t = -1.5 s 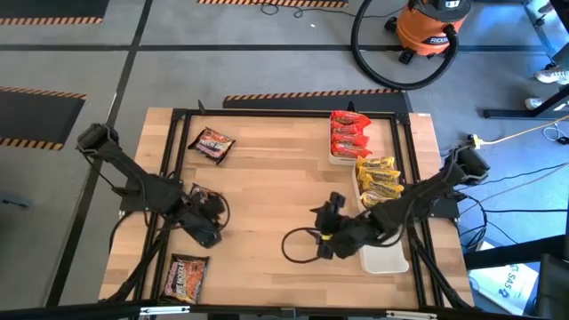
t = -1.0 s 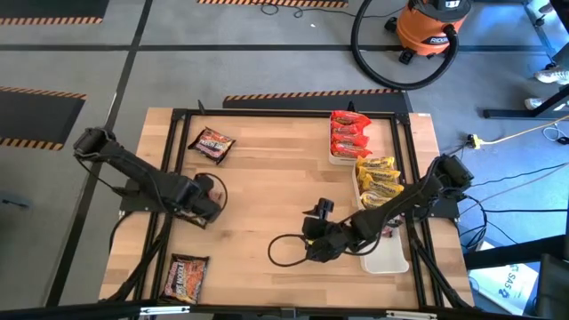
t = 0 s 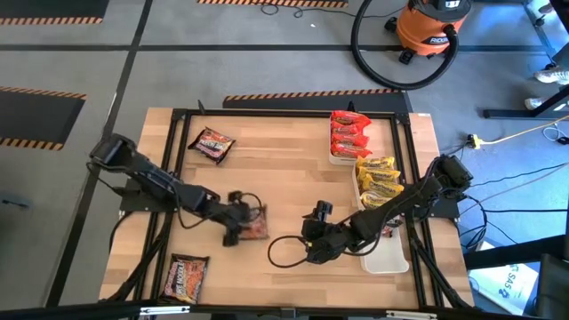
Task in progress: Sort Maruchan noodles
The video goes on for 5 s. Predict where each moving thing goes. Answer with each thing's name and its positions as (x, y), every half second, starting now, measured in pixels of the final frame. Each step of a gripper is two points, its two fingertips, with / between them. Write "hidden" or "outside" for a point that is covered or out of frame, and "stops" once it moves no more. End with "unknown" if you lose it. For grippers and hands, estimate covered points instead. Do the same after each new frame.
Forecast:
dark Maruchan noodle packet: (251, 223) (257, 227) (263, 231) (267, 234) (268, 233) (268, 232) (268, 232) (268, 231) (273, 231) (283, 231) (332, 237)
robot's left gripper: (245, 219)/(245, 228) (267, 233)/(265, 242) (256, 243)/(255, 253) (258, 241)/(257, 251) (258, 241)/(258, 250) (258, 240)/(258, 250) (258, 240)/(258, 249) (258, 240)/(258, 249) (257, 241)/(256, 250) (254, 248)/(253, 258) (255, 247)/(255, 257)
robot's right gripper: (299, 238)/(303, 219) (296, 235)/(300, 216) (279, 218)/(285, 201) (268, 217)/(272, 204) (263, 223)/(266, 211) (262, 226)/(265, 214) (266, 234)/(269, 222) (264, 234)/(266, 224) (262, 230)/(263, 227) (286, 236)/(285, 231) (336, 245)/(335, 239)

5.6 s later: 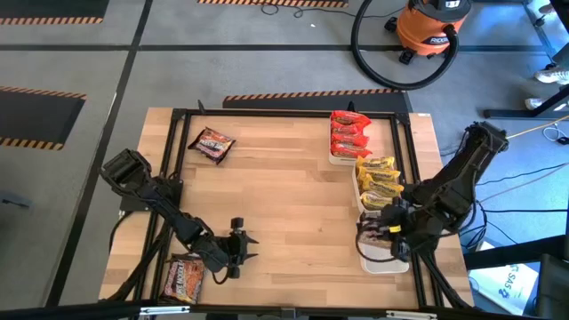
robot's left gripper: (259, 244)/(258, 254) (262, 239)/(262, 249) (270, 238)/(270, 248) stops
robot's right gripper: (377, 238)/(377, 232) (382, 236)/(382, 230) (379, 237)/(379, 231) (377, 235)/(377, 229) (375, 235)/(375, 229) (371, 234)/(371, 228) (373, 233)/(373, 227) (370, 231)/(371, 225) (374, 237)/(375, 224) (376, 231)/(378, 217) (375, 238)/(376, 224)

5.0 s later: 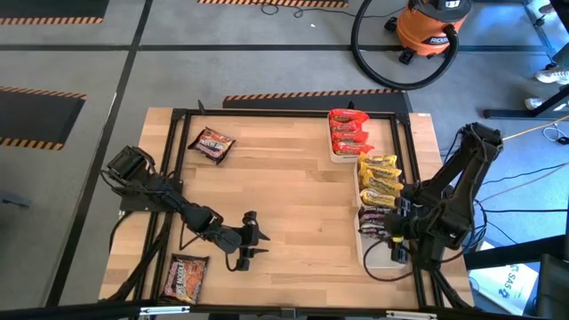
dark Maruchan noodle packet: (212, 145) (212, 145) (212, 145) (212, 145) (212, 145) (215, 146) (241, 173) (262, 211) (264, 231) stops
robot's left gripper: (270, 241)/(269, 251) (270, 241)/(269, 251) (269, 239)/(268, 249) (239, 185)/(244, 192) (214, 149)/(222, 153) (212, 142)/(219, 145) (237, 163)/(241, 169) (261, 212)/(260, 220) (264, 236)/(261, 246) (249, 234)/(248, 244) (251, 230)/(251, 239)
robot's right gripper: (375, 237)/(377, 223) (375, 230)/(378, 216) (367, 234)/(370, 220) (341, 223)/(347, 210) (314, 216)/(319, 204) (312, 216)/(318, 203) (311, 214)/(317, 202) (310, 216)/(315, 203) (305, 218)/(310, 205) (284, 220)/(291, 204) (273, 222)/(279, 208)

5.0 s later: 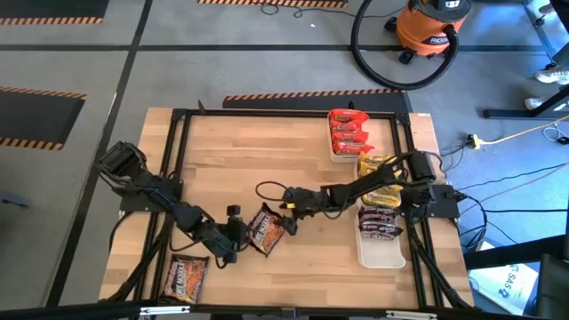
dark Maruchan noodle packet: (264, 229) (264, 228) (264, 228) (264, 229) (263, 230) (265, 232) (266, 234) (267, 234) (274, 232) (281, 230) (281, 229)
robot's left gripper: (251, 230)/(251, 239) (252, 225)/(252, 234) (255, 221)/(255, 230) (244, 232)/(244, 242) (244, 233)/(246, 242) (252, 232)/(253, 241) (259, 230)/(259, 240) (251, 232)/(251, 242) (253, 230)/(253, 240) (266, 226)/(266, 242) (277, 225)/(277, 242)
robot's right gripper: (273, 222)/(279, 208) (273, 233)/(277, 219) (273, 233)/(276, 220) (277, 231)/(282, 219) (272, 233)/(277, 222) (269, 239)/(271, 227) (265, 239)/(266, 226) (267, 236)/(267, 232) (279, 232)/(279, 226) stops

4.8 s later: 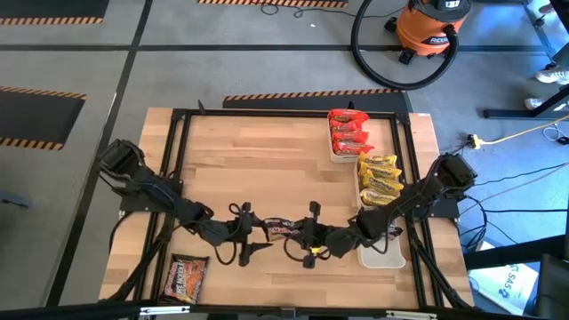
dark Maruchan noodle packet: (282, 229) (280, 229) (278, 230) (277, 231) (278, 233) (279, 235) (279, 236) (279, 236) (279, 236) (285, 238) (316, 242)
robot's left gripper: (272, 227)/(273, 244) (278, 222)/(279, 239) (280, 226)/(279, 242) (280, 229)/(279, 239) (280, 230)/(279, 239) (276, 232)/(275, 241) (276, 234)/(275, 240) (276, 232)/(276, 238) (276, 232)/(275, 238) (274, 233)/(273, 244) (266, 240)/(264, 251)
robot's right gripper: (283, 234)/(284, 228) (280, 235)/(281, 228) (279, 239)/(279, 232) (279, 239)/(279, 232) (285, 246)/(286, 227) (293, 241)/(294, 217) (287, 245)/(288, 224) (280, 247)/(283, 227) (279, 242)/(280, 230) (283, 239)/(283, 232) (321, 242)/(322, 236)

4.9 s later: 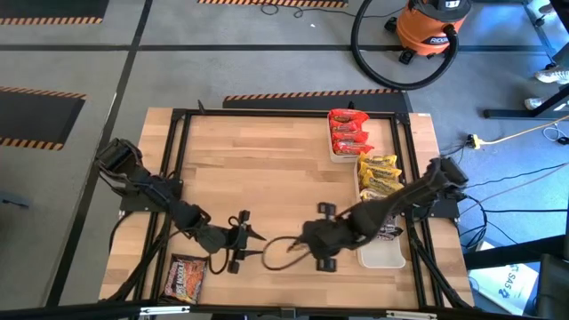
dark Maruchan noodle packet: (307, 242) (353, 244) (373, 243) (376, 241) (379, 239) (380, 236) stops
robot's left gripper: (266, 240)/(264, 251) (266, 240)/(264, 251) (266, 240)/(264, 251) (266, 240)/(264, 251) (266, 240)/(264, 251) (266, 240)/(264, 251) (266, 240)/(264, 251) (266, 240)/(264, 251) (266, 241)/(264, 252) (267, 245)/(265, 256) (244, 247)/(243, 258)
robot's right gripper: (311, 243)/(311, 236) (360, 244)/(362, 237) (384, 243)/(385, 236) (383, 239)/(384, 233) (378, 242)/(379, 236) (376, 239)/(377, 233) (376, 239)/(379, 230) (377, 238)/(381, 225) (376, 233)/(380, 222) (347, 235)/(351, 222) (311, 234)/(314, 221)

